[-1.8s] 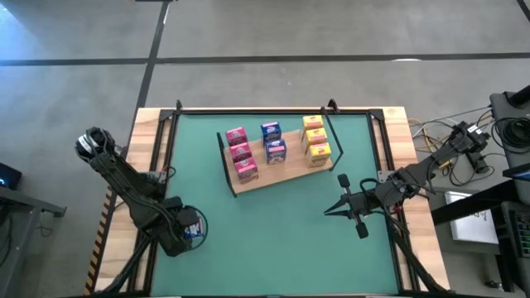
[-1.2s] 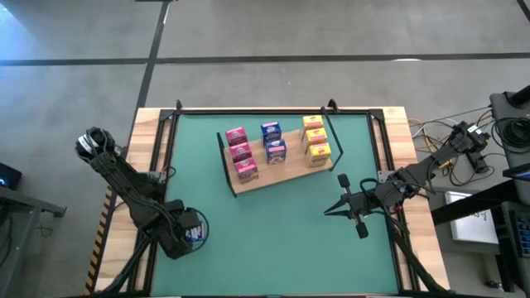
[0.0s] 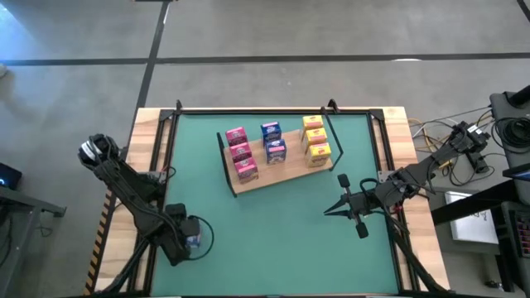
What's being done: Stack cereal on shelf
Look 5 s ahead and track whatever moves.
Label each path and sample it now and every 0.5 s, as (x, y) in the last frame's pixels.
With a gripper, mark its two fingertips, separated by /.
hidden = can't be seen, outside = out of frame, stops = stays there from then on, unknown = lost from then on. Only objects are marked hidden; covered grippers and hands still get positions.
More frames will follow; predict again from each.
blue cereal box: (191, 237) (198, 233) (204, 230) (210, 227) (207, 229) (224, 228) (239, 226) stops
robot's left gripper: (187, 225)/(190, 246) (182, 223)/(186, 244) (184, 235)/(184, 236) (226, 221)/(226, 222) (186, 238)/(186, 238) (199, 230)/(199, 230) (227, 231)/(227, 231) stops
robot's right gripper: (324, 214)/(324, 214) (324, 214)/(324, 214) (324, 214)/(324, 214) (324, 214)/(324, 214) (322, 215)/(322, 215) (321, 212)/(321, 212) (310, 207)/(310, 207) (295, 216)/(295, 215) (280, 214)/(281, 214) (267, 222)/(273, 216) (254, 228)/(263, 220)

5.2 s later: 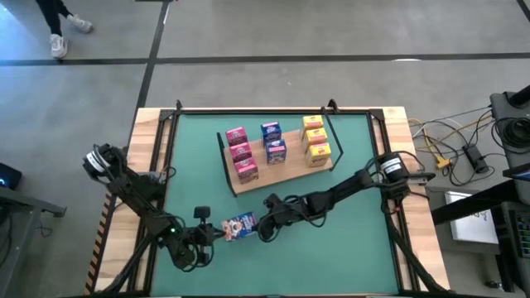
blue cereal box: (239, 227) (237, 228) (237, 228) (237, 228) (237, 229) (237, 231) (247, 233) (250, 238) (251, 242) (252, 241) (259, 230)
robot's left gripper: (224, 234)/(224, 234) (223, 236)/(223, 236) (223, 236)/(223, 236) (223, 237)/(223, 237) (223, 237)/(223, 237) (216, 231)/(216, 231) (215, 224)/(215, 224) stops
robot's right gripper: (251, 228)/(259, 220) (244, 229)/(251, 222) (244, 228)/(251, 222) (245, 228)/(250, 223) (246, 229)/(250, 223) (246, 230)/(249, 223) (247, 230)/(249, 221) (253, 238)/(253, 227) (254, 243)/(254, 231) (254, 241)/(254, 232) (263, 233)/(262, 223)

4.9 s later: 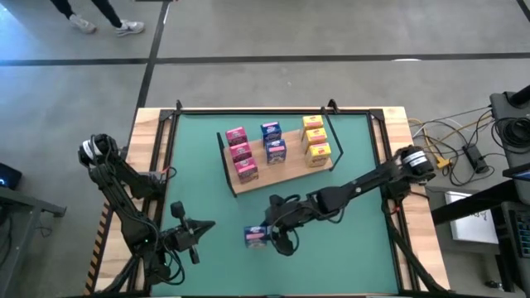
blue cereal box: (256, 237) (270, 201) (277, 180) (276, 174) (277, 168) stops
robot's left gripper: (215, 223)/(215, 223) (214, 218)/(214, 218) (215, 214)/(215, 214) (215, 213)/(215, 213) (215, 209)/(215, 209) (215, 208)/(215, 208) (215, 209)/(215, 209) (215, 209)/(215, 209) (223, 204)/(223, 204) (234, 208)/(234, 208) (243, 208)/(243, 208)
robot's right gripper: (260, 238)/(259, 228) (281, 196)/(281, 186) (281, 184)/(281, 175) (281, 177)/(280, 168) (282, 174)/(282, 163) (282, 170)/(282, 160) (282, 170)/(283, 159) (283, 168)/(284, 153) (286, 166)/(288, 152) (291, 179)/(291, 178) (291, 167)/(291, 167)

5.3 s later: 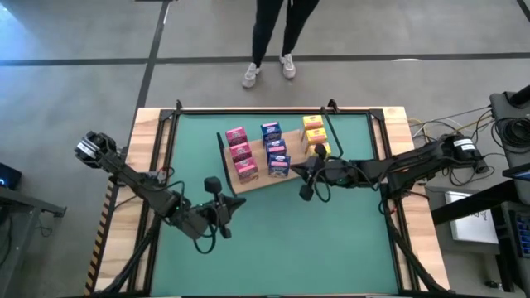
robot's left gripper: (245, 200)/(245, 200) (245, 197)/(245, 197) (244, 195)/(244, 195) (229, 179)/(229, 179) (223, 178)/(223, 178) stops
robot's right gripper: (289, 166)/(289, 166) (286, 167)/(287, 167) (286, 162)/(286, 162) (271, 162)/(271, 162) (267, 163)/(267, 163) (275, 159)/(275, 159) (272, 158)/(272, 158) (271, 163)/(271, 163) (272, 160)/(272, 160) (272, 165)/(272, 165) (273, 165)/(273, 165)

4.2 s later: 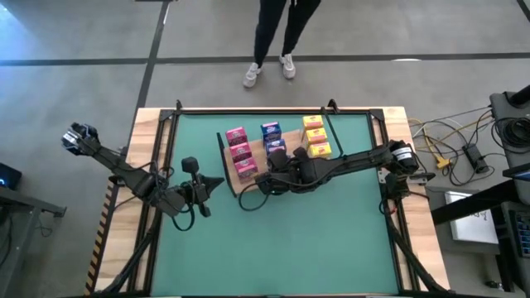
robot's right gripper: (273, 162)/(273, 162) (272, 166)/(272, 166) (273, 163)/(273, 163) (299, 165)/(299, 165) (291, 147)/(291, 147) (281, 133)/(281, 133) (281, 125)/(281, 125) (279, 129)/(279, 129) (272, 124)/(272, 124) (263, 129)/(263, 129) (268, 128)/(268, 128)

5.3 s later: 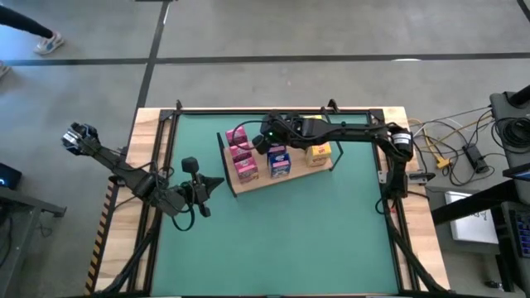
robot's left gripper: (224, 179)/(224, 179) (224, 179)/(224, 179) (224, 179)/(224, 179) (224, 179)/(224, 179) (224, 179)/(224, 179) (224, 179)/(224, 179) (225, 178)/(225, 178) (231, 182)/(231, 182) (247, 183)/(247, 183) (246, 163)/(251, 174) (246, 157)/(251, 171)
robot's right gripper: (267, 128)/(267, 128) (266, 133)/(266, 133) (268, 125)/(268, 125) (267, 128)/(267, 128) (266, 126)/(266, 126) (262, 134)/(262, 134) (268, 165)/(268, 165) (279, 187)/(279, 187) (292, 189)/(292, 189) (303, 189)/(303, 189) (304, 189)/(304, 189)

